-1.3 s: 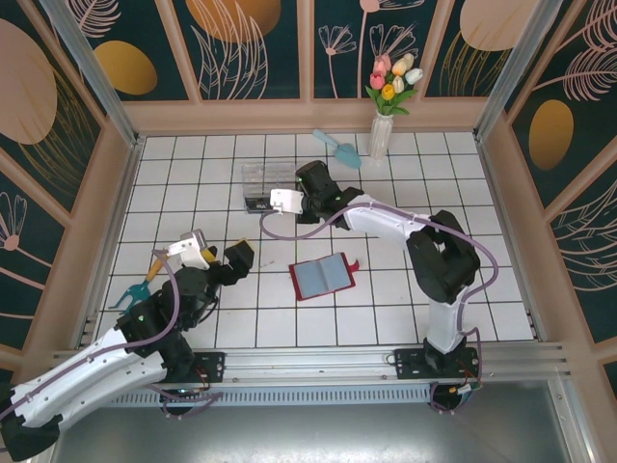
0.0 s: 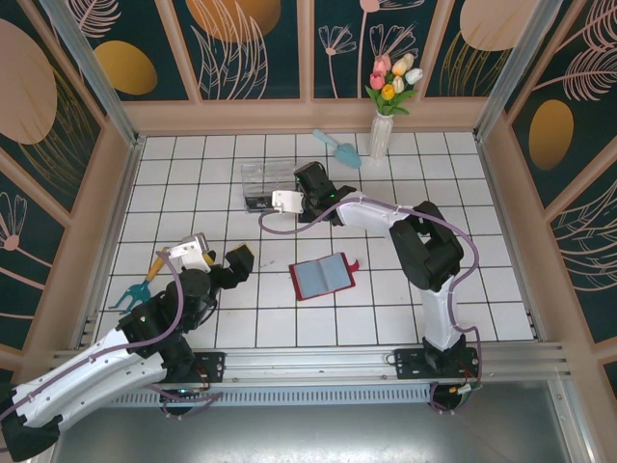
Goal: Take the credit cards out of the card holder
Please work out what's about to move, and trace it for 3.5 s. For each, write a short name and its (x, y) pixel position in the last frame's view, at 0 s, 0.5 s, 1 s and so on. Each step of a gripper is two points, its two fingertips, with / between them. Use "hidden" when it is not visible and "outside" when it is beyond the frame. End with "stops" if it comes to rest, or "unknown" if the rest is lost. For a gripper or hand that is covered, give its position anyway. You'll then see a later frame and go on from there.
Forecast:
robot's left gripper: (215, 252)/(245, 245) (215, 252)/(245, 245) (215, 253)/(246, 246) (215, 253)/(246, 247) (219, 247)/(254, 239) (198, 211)/(234, 199) (144, 230)/(176, 213) (159, 219)/(193, 210)
robot's right gripper: (299, 202)/(299, 202) (298, 205)/(298, 200) (295, 200)/(296, 192) (296, 199)/(298, 188) (326, 182)/(353, 160) (399, 199)/(434, 200) (418, 203)/(451, 211) (416, 209)/(448, 214)

